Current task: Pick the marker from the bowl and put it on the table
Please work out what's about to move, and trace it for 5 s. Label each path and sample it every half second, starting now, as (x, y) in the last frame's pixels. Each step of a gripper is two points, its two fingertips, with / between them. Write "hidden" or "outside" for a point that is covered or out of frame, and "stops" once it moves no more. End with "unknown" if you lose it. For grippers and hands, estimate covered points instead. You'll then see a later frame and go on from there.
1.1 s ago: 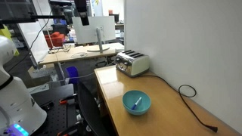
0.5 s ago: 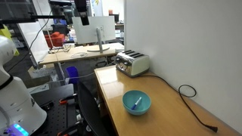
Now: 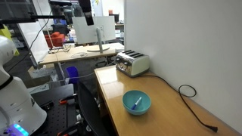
blue and white marker: (137, 104) (137, 104) (137, 104) (137, 104) (137, 104) (137, 104) (136, 104) (136, 104) (135, 103) (129, 95) (122, 84)
gripper: (93, 25)/(91, 23) (123, 45)/(114, 41) (137, 72)/(125, 66) (138, 87)/(126, 81) (139, 96)/(128, 90) (143, 101)/(132, 94) (143, 105)/(133, 99) (141, 104)/(137, 102) (142, 102)/(140, 101) (137, 93)/(135, 92) (126, 81)/(125, 80)

